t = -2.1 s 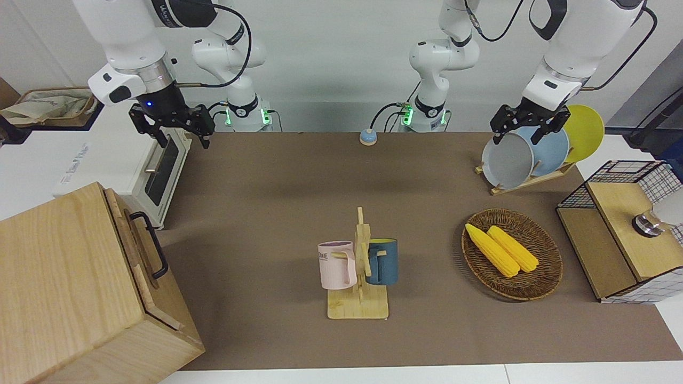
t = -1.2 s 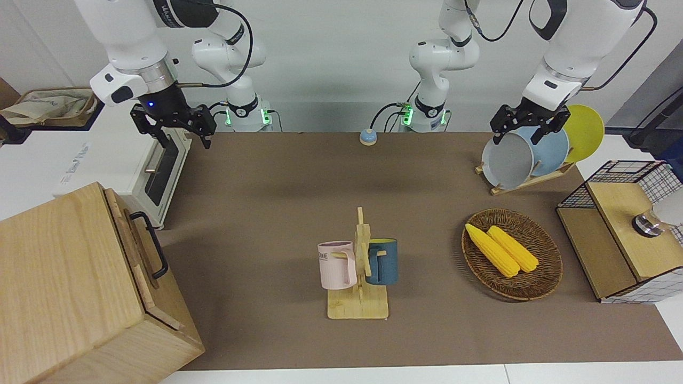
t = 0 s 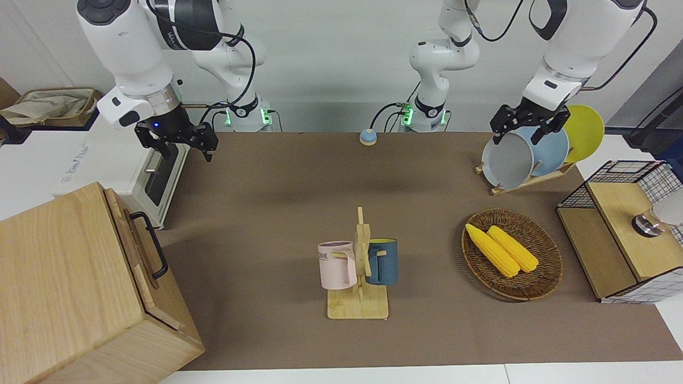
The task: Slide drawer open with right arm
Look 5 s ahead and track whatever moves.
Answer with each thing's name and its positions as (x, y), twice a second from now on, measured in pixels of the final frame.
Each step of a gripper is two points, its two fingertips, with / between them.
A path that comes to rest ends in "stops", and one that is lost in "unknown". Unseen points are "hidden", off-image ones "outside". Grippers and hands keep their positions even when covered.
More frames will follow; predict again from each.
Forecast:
wooden drawer with black handle: (87, 286) (87, 286) (87, 286) (87, 286) (87, 286) (87, 286) (87, 286) (87, 286) (87, 286) (88, 285) (111, 273)
robot's right gripper: (172, 158)/(210, 159) (175, 154)/(217, 159) (169, 159)/(209, 169) (175, 180)/(207, 192) (181, 197)/(202, 213) (175, 213)/(190, 232) (151, 235)/(170, 252) (144, 240)/(160, 255) (145, 254)/(149, 257) (145, 254)/(149, 257) (167, 243)/(171, 246)

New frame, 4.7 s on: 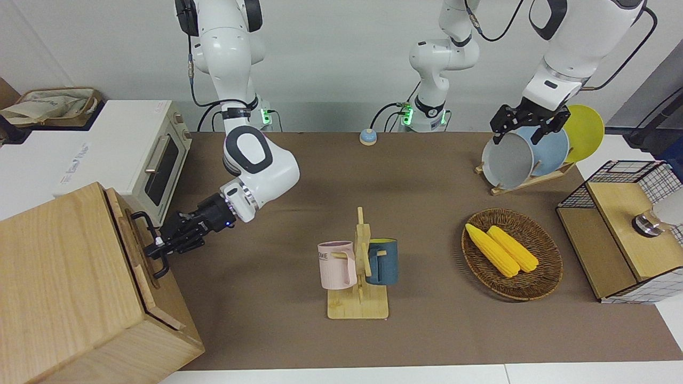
wooden drawer with black handle: (89, 285) (123, 268) (156, 250) (184, 237) (192, 233) stops
small green packet: hidden (155, 239) (187, 223) (215, 209) (223, 205) stops
robot's right gripper: (146, 254)/(150, 257) (185, 234)/(188, 237) (224, 214)/(226, 218) (250, 201)/(252, 205) (259, 196)/(260, 200) (264, 185)/(269, 202) (271, 180)/(276, 199) (288, 163)/(299, 182) (287, 155)/(310, 170) (260, 135)/(295, 146) (206, 127)/(247, 131)

